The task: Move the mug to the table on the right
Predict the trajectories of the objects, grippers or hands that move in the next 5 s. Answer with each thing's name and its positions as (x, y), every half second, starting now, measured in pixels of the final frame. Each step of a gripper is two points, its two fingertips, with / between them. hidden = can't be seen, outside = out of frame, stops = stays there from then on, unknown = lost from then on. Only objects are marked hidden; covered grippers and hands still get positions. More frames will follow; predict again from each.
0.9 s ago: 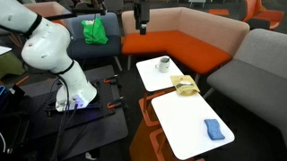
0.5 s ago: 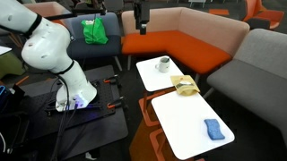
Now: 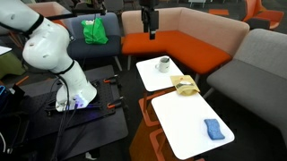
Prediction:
white mug: (164, 65) (164, 65) (164, 65) (164, 65) (164, 65) (164, 65) (165, 66) (169, 69) (173, 71) (175, 76) (172, 84)
gripper: (153, 39)/(147, 33) (165, 50)/(160, 41) (170, 58)/(166, 51) (171, 64)/(167, 57) (167, 67)/(164, 60) (166, 69)/(164, 64) (167, 67)/(166, 66) (170, 67)/(169, 66) (178, 67)/(178, 66) (175, 78)/(176, 77) (168, 91)/(169, 89)

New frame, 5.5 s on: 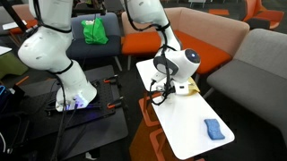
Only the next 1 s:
white mug: (168, 92) (171, 98) (173, 100)
gripper: (165, 96)/(166, 95) (168, 101)/(169, 100) (170, 103)/(172, 100)

